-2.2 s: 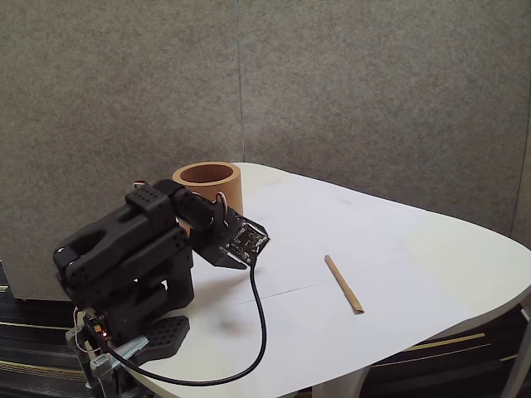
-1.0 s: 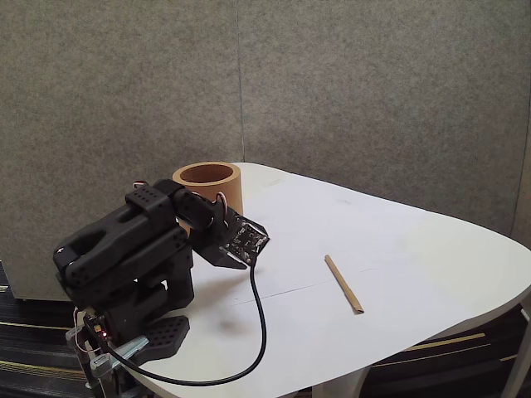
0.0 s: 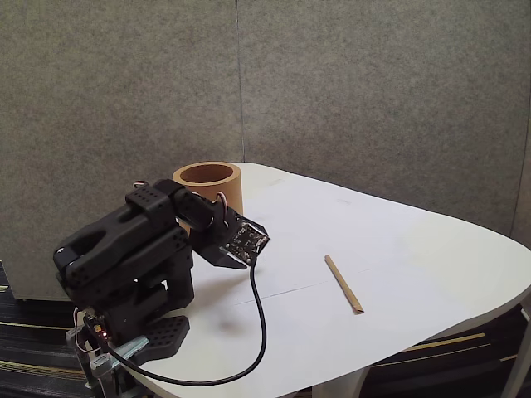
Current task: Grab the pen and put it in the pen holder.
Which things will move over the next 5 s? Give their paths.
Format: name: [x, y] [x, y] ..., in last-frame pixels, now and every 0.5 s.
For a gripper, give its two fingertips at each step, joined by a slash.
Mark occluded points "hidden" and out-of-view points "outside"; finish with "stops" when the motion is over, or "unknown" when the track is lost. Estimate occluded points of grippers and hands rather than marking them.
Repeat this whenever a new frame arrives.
black gripper: [246, 268]/[268, 238] [246, 268]/[268, 238] [246, 268]/[268, 238] [246, 268]/[268, 238] [246, 268]/[268, 238] [246, 268]/[268, 238] [246, 268]/[268, 238] [246, 268]/[268, 238] [246, 268]/[268, 238] [249, 263]/[270, 233] [260, 223]/[279, 191]

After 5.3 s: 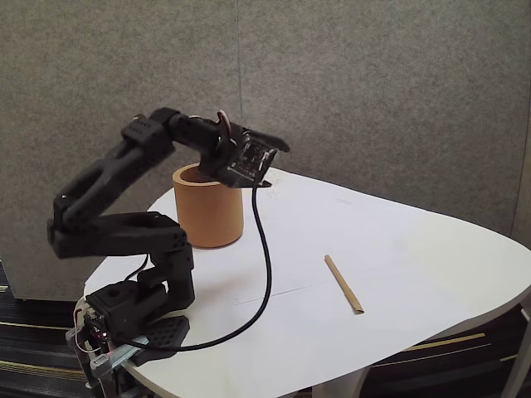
tan pen: [344, 284] [344, 284] [344, 284] [344, 284] [344, 284] [344, 284] [341, 285] [337, 285] [333, 286] [334, 276] [346, 237]
black gripper: [270, 185]/[288, 151] [324, 248]/[356, 224] [319, 268]/[358, 261] [322, 274]/[361, 271] [324, 279]/[362, 277] [320, 281]/[356, 280] [320, 282]/[351, 282] [323, 283]/[345, 281] [325, 283]/[338, 281] [329, 274]/[339, 271] [339, 235]/[348, 231]

